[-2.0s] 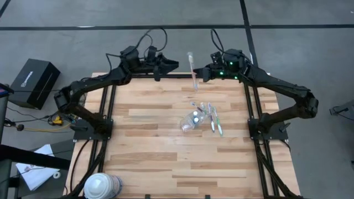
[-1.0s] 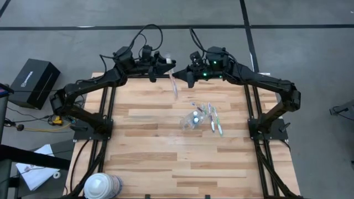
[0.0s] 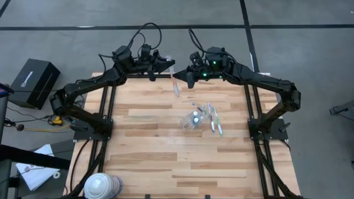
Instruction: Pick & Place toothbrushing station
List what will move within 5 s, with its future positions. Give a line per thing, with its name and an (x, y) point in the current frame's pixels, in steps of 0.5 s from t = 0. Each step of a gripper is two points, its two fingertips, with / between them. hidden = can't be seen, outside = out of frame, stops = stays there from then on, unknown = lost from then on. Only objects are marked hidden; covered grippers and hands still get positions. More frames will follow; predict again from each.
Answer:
wrapped orange toothbrush: (174, 77) (175, 85) (176, 92) (178, 99) (180, 104) (183, 108) (183, 116) (183, 122) (183, 125) (183, 128) (184, 130)
robot's left gripper: (174, 61)/(174, 61) (174, 61)/(174, 61) (176, 75)/(176, 75) (183, 91)/(183, 91) (182, 98)/(182, 98) (186, 102)/(186, 103) (188, 109)/(188, 109) (189, 112)/(189, 112) (189, 111)/(190, 115) (188, 109)/(188, 115) (187, 108)/(187, 113)
robot's right gripper: (173, 76)/(173, 76) (181, 70)/(181, 69) (212, 54)/(213, 50) (223, 55)/(224, 52) (221, 62)/(222, 59) (221, 65)/(221, 61) (220, 68)/(221, 65) stops

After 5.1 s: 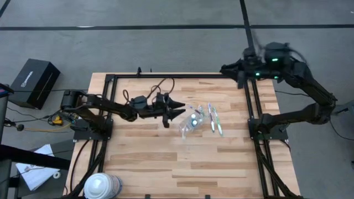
wrapped green toothbrush: (218, 122) (218, 122) (218, 122) (218, 122) (217, 121) (215, 121) (215, 114) (214, 94) (197, 83) (181, 71) (178, 71)
robot's left gripper: (185, 105)/(186, 109) (170, 82)/(171, 86) (162, 82)/(163, 86) (162, 80)/(163, 84) (162, 80)/(163, 84) (162, 80)/(163, 84) (162, 80)/(163, 84) (162, 80)/(163, 83) (169, 76)/(169, 80) (175, 65)/(175, 70) (175, 65)/(175, 69)
robot's right gripper: (219, 70)/(220, 68) (215, 90)/(218, 89) (212, 108)/(216, 108) (214, 106)/(218, 106) (211, 111)/(214, 110) (211, 111)/(211, 111) (209, 104)/(209, 104) (212, 78)/(212, 78) (199, 57)/(199, 57) (176, 61)/(176, 61) (174, 61)/(174, 61)

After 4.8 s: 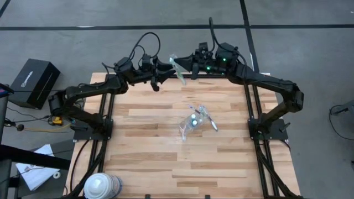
wrapped green toothbrush: (178, 70) (179, 72) (179, 71) (177, 72) (176, 73) (176, 75) (175, 74) (173, 74) (173, 73) (173, 73) (175, 85)
robot's left gripper: (175, 66)/(175, 70) (174, 64)/(175, 69) (174, 64)/(174, 68) (174, 64)/(174, 70) (174, 65)/(173, 71) (174, 66)/(173, 72) (173, 66)/(172, 71) (173, 67)/(172, 71) (173, 69)/(173, 69) (173, 70)/(173, 70) (176, 79)/(176, 79)
robot's right gripper: (174, 60)/(174, 60) (172, 64)/(172, 64) (172, 65)/(172, 65) (172, 64)/(172, 64) (172, 63)/(172, 63) (172, 64)/(172, 64) (172, 64)/(172, 64) (168, 66)/(168, 66) (169, 65)/(169, 65) (174, 64)/(174, 62) (208, 50)/(210, 45)

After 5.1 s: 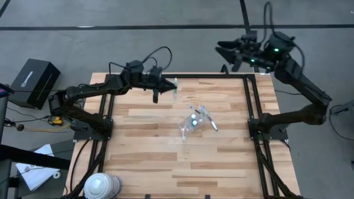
wrapped green toothbrush: (176, 88) (189, 104) (188, 112) (179, 117) (180, 118) (180, 120) (181, 121) stops
robot's left gripper: (177, 86)/(177, 86) (187, 100)/(187, 100) (198, 114)/(198, 114) (181, 111)/(181, 111) (174, 112)/(174, 112) (181, 117)/(181, 117) (182, 117)/(182, 117) (182, 118)/(182, 118) (183, 124)/(183, 124) (183, 120)/(184, 125) (183, 116)/(183, 122)
robot's right gripper: (214, 48)/(216, 43) (224, 53)/(226, 49) (225, 61)/(226, 57) (227, 63)/(229, 58) (224, 63)/(225, 59) (221, 65)/(222, 61) (221, 65)/(222, 62) (220, 68)/(221, 64) (220, 70)/(220, 66) stops

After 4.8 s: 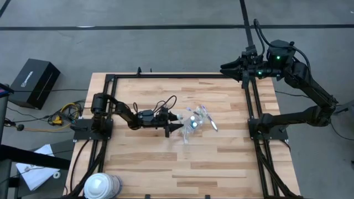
wrapped purple toothbrush: (210, 118) (210, 118) (210, 118) (210, 118) (210, 118) (209, 118) (210, 118) (211, 117) (210, 112) (209, 97) (212, 69)
robot's left gripper: (183, 118)/(184, 125) (177, 107)/(179, 114) (168, 97)/(170, 104) (167, 85)/(168, 92) (166, 88)/(168, 94) (165, 86)/(167, 92) (166, 87)/(167, 93) (166, 89)/(167, 94) (166, 89)/(167, 95) (165, 84)/(166, 90) (162, 76)/(163, 81)
robot's right gripper: (220, 71)/(220, 67) (220, 72)/(220, 68) (223, 64)/(225, 61) (227, 99)/(231, 97) (219, 119)/(223, 118) (212, 125)/(215, 124) (211, 124)/(214, 123) (212, 123)/(214, 122) (212, 122)/(212, 122) (206, 103)/(206, 103) (212, 79)/(212, 79)

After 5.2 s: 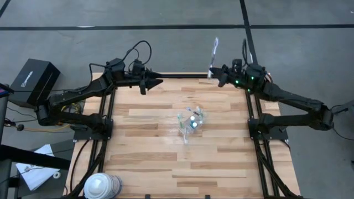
wrapped purple toothbrush: (213, 58) (183, 61) (164, 66) (159, 71) (159, 72) (159, 72) (159, 72) (161, 74) (168, 89) (174, 104) (178, 113)
robot's left gripper: (162, 76)/(163, 80) (158, 59)/(158, 65) (158, 55)/(157, 61) (156, 52)/(154, 59) (156, 52)/(154, 59) (155, 55)/(155, 56) (155, 56)/(155, 56) (155, 55)/(155, 55) (159, 66)/(159, 66) (170, 91)/(170, 91) (184, 107)/(184, 107)
robot's right gripper: (210, 69)/(210, 69) (183, 73)/(183, 73) (166, 74)/(166, 74) (163, 81)/(163, 81) (162, 84)/(162, 84) (162, 85)/(162, 85) (162, 85)/(162, 85) (172, 70)/(173, 65) (193, 56)/(194, 50) (193, 60)/(194, 55) (193, 62)/(194, 58)

